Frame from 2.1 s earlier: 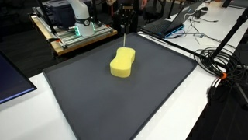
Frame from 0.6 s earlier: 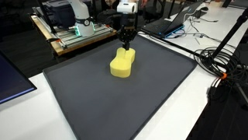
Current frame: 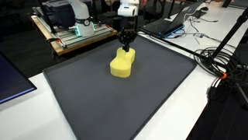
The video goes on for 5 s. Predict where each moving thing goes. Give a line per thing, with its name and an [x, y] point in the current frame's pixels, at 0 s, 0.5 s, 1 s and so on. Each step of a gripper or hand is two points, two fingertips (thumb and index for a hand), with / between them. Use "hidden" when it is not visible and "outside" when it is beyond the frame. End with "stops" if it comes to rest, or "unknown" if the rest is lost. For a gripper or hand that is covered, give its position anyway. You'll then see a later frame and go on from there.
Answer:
thin wooden stick: [125, 55] [125, 56] [125, 56] [125, 57] [126, 58] [125, 59] stops
gripper: [125, 50]/[127, 50] [125, 51]/[127, 50] [125, 51]/[127, 51] [125, 52]/[127, 52] [125, 53]/[127, 53] [125, 55]/[126, 54] stops

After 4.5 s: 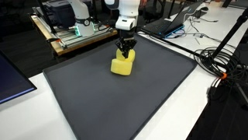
yellow sponge: [123, 63] [123, 63] [123, 63] [122, 63] [121, 63] [118, 63] stops
thin wooden stick: [126, 61] [126, 61] [125, 61] [124, 59] [123, 57] [120, 56] [117, 54] [116, 49] [121, 42] [128, 38] [132, 38]
hand on the left: outside outside outside outside outside [110, 3]/[108, 5] outside outside [113, 3]/[110, 5] stops
gripper: [124, 56]/[126, 56] [124, 56]/[126, 56] [124, 56]/[126, 56] [123, 55]/[125, 54] [122, 53]/[124, 52] [119, 51]/[121, 51] [117, 48]/[119, 48] [115, 42]/[117, 42] [122, 35]/[124, 36] [130, 29]/[132, 30] [136, 30]/[137, 30]

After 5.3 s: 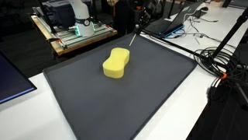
thin wooden stick: [133, 40] [135, 44] [136, 47] [132, 49] [127, 51] [121, 53] [116, 56] [110, 60] [105, 63] [98, 60] [91, 57]
gripper: [137, 32]/[138, 33] [139, 38]/[139, 39] [140, 40]/[141, 41] [136, 43]/[137, 44] [129, 45]/[130, 45] [122, 48]/[124, 47] [114, 51]/[116, 50] [107, 57]/[109, 56] [99, 59]/[101, 59] [92, 55]/[94, 55] [81, 55]/[82, 54]

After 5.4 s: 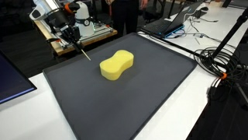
thin wooden stick: [86, 54] [101, 43] [116, 31] [123, 25] [130, 19] [137, 14] [145, 16] [150, 25] [153, 34] [146, 45] [139, 50]
VR controller with white ring: hidden hidden hidden hidden hidden hidden hidden [144, 3] [138, 7] [126, 9] [124, 7]
hand on the left: [112, 2]/[110, 4] [112, 2]/[110, 4] [112, 2]/[110, 4] [113, 2]/[110, 5] [113, 2]/[111, 5] [114, 3]/[111, 5] [124, 2]/[121, 6] [144, 2]/[141, 7] [135, 5]/[135, 13] [123, 6]/[122, 15] [120, 5]/[118, 12]
hand on the right: [141, 6]/[141, 9] [141, 6]/[140, 9] [141, 6]/[140, 9] [141, 6]/[141, 9] [141, 6]/[141, 10] [141, 6]/[141, 10] [141, 6]/[141, 10] [142, 5]/[143, 8] [145, 3]/[145, 5] [143, 5]/[142, 8] [141, 5]/[141, 9]
gripper: [80, 49]/[81, 49] [91, 37]/[93, 36] [111, 23]/[113, 22] [124, 13]/[126, 12] [125, 12]/[127, 11] [138, 5]/[139, 5] [147, 7]/[147, 7] [154, 18]/[155, 18] [158, 27]/[159, 27] [150, 38]/[151, 37] [140, 44]/[142, 44]

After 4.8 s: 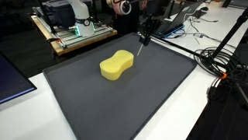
thin wooden stick: [140, 49] [137, 51] [133, 56] [125, 67] [113, 79] [99, 83] [92, 79] [91, 64] [95, 49] [101, 41] [107, 36]
hand on the left: [121, 5]/[120, 14] [118, 4]/[116, 10] [116, 3]/[113, 7] outside outside [114, 2]/[111, 5] [113, 2]/[110, 4] [112, 1]/[109, 4] stops
gripper: [143, 43]/[144, 42] [141, 44]/[143, 44] [133, 49]/[135, 49] [124, 61]/[126, 61] [109, 77]/[112, 76] [91, 82]/[94, 82] [79, 78]/[82, 78] [82, 59]/[84, 58] [85, 45]/[87, 44] [95, 33]/[97, 32] [99, 31]/[101, 30]

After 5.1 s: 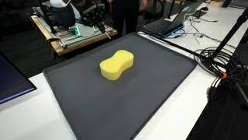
thin wooden stick: [108, 35] [116, 31] [127, 32] [127, 40] [127, 46] [125, 53] [125, 54] [124, 54] [123, 50] [126, 41] [132, 41]
gripper: [101, 30]/[103, 29] [111, 24]/[113, 23] [125, 26]/[127, 25] [125, 34]/[126, 33] [127, 41]/[128, 40] [123, 48]/[124, 47] [124, 49]/[125, 48] [124, 49]/[125, 49] [123, 44]/[124, 44] [126, 34]/[127, 34] [133, 34]/[134, 34]

